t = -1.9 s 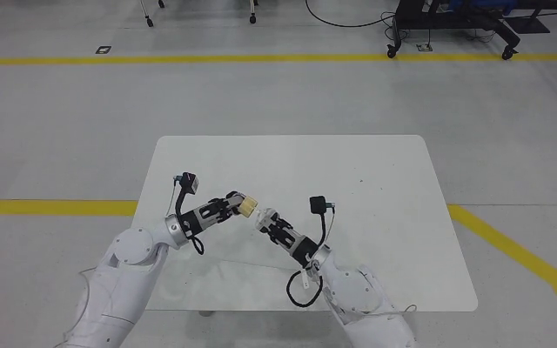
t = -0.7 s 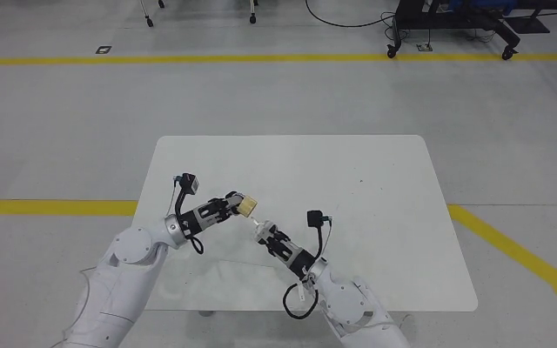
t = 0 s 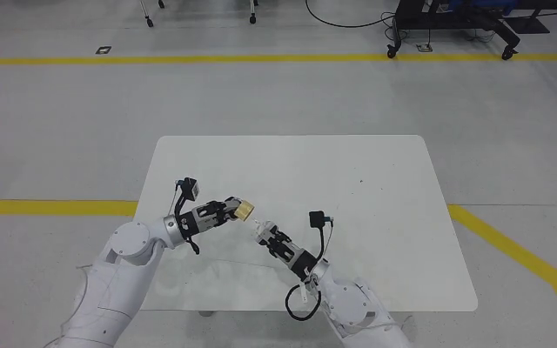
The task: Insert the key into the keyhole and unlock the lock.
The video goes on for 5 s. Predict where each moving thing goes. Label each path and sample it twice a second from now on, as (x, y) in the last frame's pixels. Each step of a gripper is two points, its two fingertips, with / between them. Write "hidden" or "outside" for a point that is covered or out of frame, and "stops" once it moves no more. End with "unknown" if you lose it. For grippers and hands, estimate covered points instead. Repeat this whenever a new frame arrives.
brass padlock: (241, 209) (242, 209) (242, 208) (241, 207) (244, 208) (251, 211) (259, 213) (280, 210) (288, 212) stops
silver key: (259, 224) (260, 217) (260, 213) (261, 216) (265, 226) (283, 227) (310, 228) (305, 233) (306, 230) stops
robot's left gripper: (242, 203)/(242, 202) (243, 203)/(243, 203) (240, 201)/(240, 201) (240, 200)/(240, 200) (243, 203)/(243, 203) (252, 206)/(252, 206) (256, 208)/(256, 208) (282, 205)/(282, 205) (290, 209)/(290, 208) stops
robot's right gripper: (257, 227)/(258, 227) (260, 219)/(260, 219) (260, 215)/(261, 215) (260, 217)/(260, 217) (262, 226)/(262, 226) (286, 229)/(286, 229) (313, 230)/(313, 230) (306, 235)/(306, 235) (303, 233)/(303, 233) (305, 229)/(305, 229) (304, 227)/(304, 227)

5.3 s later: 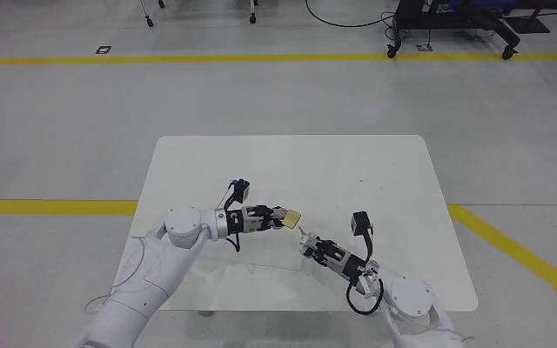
brass padlock: (288, 217) (284, 238) (290, 240) (289, 236) (290, 238) (290, 239) (289, 242) (288, 244) (289, 254) (291, 271) (293, 259)
silver key: (304, 233) (308, 252) (305, 252) (304, 253) (304, 252) (304, 253) (305, 256) (307, 258) (305, 267) (314, 282) (315, 284)
robot's left gripper: (287, 214)/(287, 214) (285, 234)/(285, 234) (290, 237)/(291, 237) (289, 234)/(289, 233) (290, 235)/(290, 235) (290, 236)/(290, 236) (289, 242)/(289, 242) (286, 243)/(286, 243) (288, 253)/(289, 253) (290, 270)/(291, 269) (292, 262)/(292, 262)
robot's right gripper: (301, 238)/(301, 238) (306, 258)/(306, 259) (303, 257)/(303, 257) (302, 258)/(302, 258) (301, 257)/(301, 257) (301, 257)/(301, 257) (301, 259)/(301, 259) (303, 266)/(303, 266) (301, 274)/(301, 274) (313, 291)/(313, 291) (311, 297)/(311, 297)

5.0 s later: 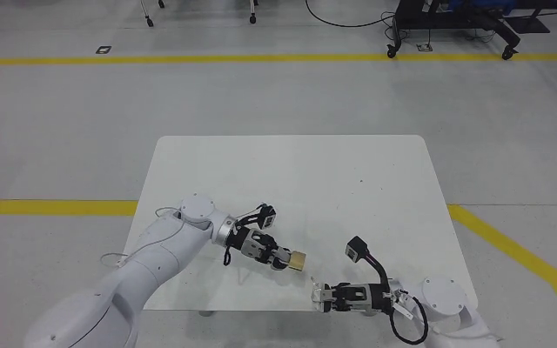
brass padlock: (293, 259) (293, 253) (299, 275) (295, 277) (291, 278) (285, 266) (292, 256) (292, 253) (292, 257) (292, 260) (292, 263)
silver key: (315, 284) (319, 271) (327, 245) (312, 255) (308, 268) (322, 275) (299, 285) (297, 280) stops
robot's left gripper: (292, 262)/(292, 262) (292, 256)/(292, 255) (299, 277)/(299, 277) (295, 276)/(295, 276) (295, 274)/(296, 274) (290, 261)/(290, 261) (295, 252)/(295, 252) (295, 249)/(295, 249) (295, 254)/(295, 254) (295, 256)/(295, 256) (295, 259)/(295, 259)
robot's right gripper: (311, 297)/(311, 297) (315, 284)/(315, 284) (319, 252)/(318, 253) (309, 263)/(309, 264) (301, 284)/(301, 284) (319, 288)/(319, 288) (294, 295)/(294, 296) stops

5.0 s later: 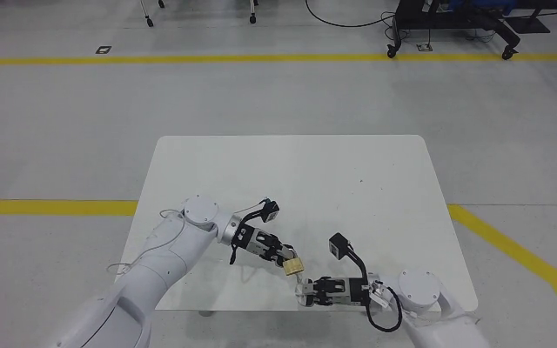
brass padlock: (292, 263) (291, 263) (292, 264) (293, 262) (292, 246) (288, 227) (284, 212) (280, 205) (280, 193) (288, 186) (293, 187)
silver key: (298, 279) (299, 279) (300, 279) (300, 276) (301, 260) (299, 239) (297, 222) (294, 215) (297, 201) (306, 195) (309, 195)
robot's left gripper: (295, 259)/(295, 259) (295, 259)/(295, 259) (295, 258)/(295, 258) (295, 262)/(296, 262) (293, 236)/(293, 236) (290, 227)/(290, 227) (283, 204)/(283, 204) (278, 202)/(278, 202) (280, 192)/(280, 192) (291, 180)/(291, 180) (291, 180)/(291, 180)
robot's right gripper: (294, 291)/(295, 291) (295, 289)/(295, 289) (294, 287)/(294, 287) (294, 286)/(294, 286) (297, 279)/(300, 293) (301, 274)/(305, 297) (308, 257)/(303, 265) (316, 249)/(316, 249) (331, 200)/(331, 200) (325, 187)/(324, 187) (319, 193)/(319, 193)

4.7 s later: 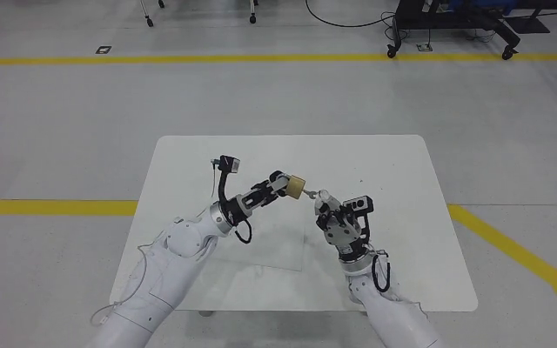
brass padlock: (292, 185) (294, 189) (291, 190) (281, 188) (279, 185) (278, 186) (278, 187) (278, 186) (278, 185) (277, 185) (272, 187)
silver key: (309, 193) (309, 197) (302, 199) (290, 197) (288, 195) (287, 196) (286, 197) (287, 196) (289, 192) (290, 189) (284, 190)
robot's left gripper: (290, 178)/(290, 178) (293, 182)/(293, 182) (294, 182)/(294, 182) (285, 179)/(285, 179) (275, 172)/(275, 172) (277, 176)/(277, 176) (278, 178)/(278, 178) (278, 179)/(278, 179) (277, 178)/(277, 178) (274, 180)/(274, 180) (270, 183)/(270, 183)
robot's right gripper: (321, 190)/(321, 191) (319, 192)/(319, 192) (315, 189)/(314, 189) (347, 182)/(300, 198) (322, 194)/(294, 205) (286, 201)/(282, 206) (286, 201)/(283, 205) (288, 199)/(287, 200) (294, 189)/(294, 190) (292, 189)/(292, 190) (303, 180)/(285, 200)

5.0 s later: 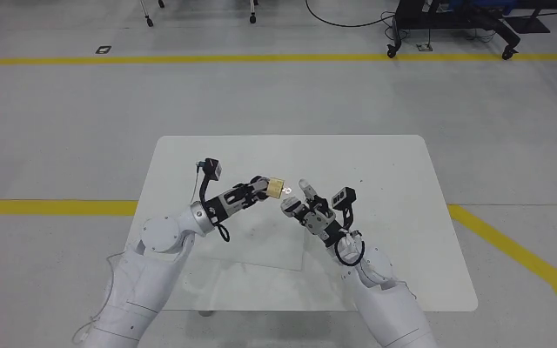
brass padlock: (271, 187) (267, 195) (263, 203) (264, 206) (266, 209) (267, 209) (268, 210) (271, 211) (274, 211) (272, 214) (270, 222)
silver key: (284, 190) (279, 199) (274, 208) (276, 212) (279, 215) (280, 215) (280, 214) (283, 216) (286, 216) (284, 216) (280, 223)
robot's left gripper: (269, 182)/(269, 182) (269, 187)/(269, 187) (259, 196)/(260, 196) (267, 202)/(267, 203) (265, 202)/(265, 202) (267, 204)/(267, 204) (266, 203)/(266, 203) (270, 207)/(270, 207) (269, 205)/(269, 205) (270, 209)/(270, 209) (263, 226)/(263, 226)
robot's right gripper: (304, 180)/(285, 201) (314, 180)/(290, 206) (292, 197)/(284, 214) (284, 198)/(278, 212) (286, 202)/(281, 214) (284, 214)/(284, 214) (296, 200)/(284, 222) (286, 210)/(284, 215) (288, 213)/(287, 213) (297, 206)/(294, 211) (352, 191)/(312, 228)

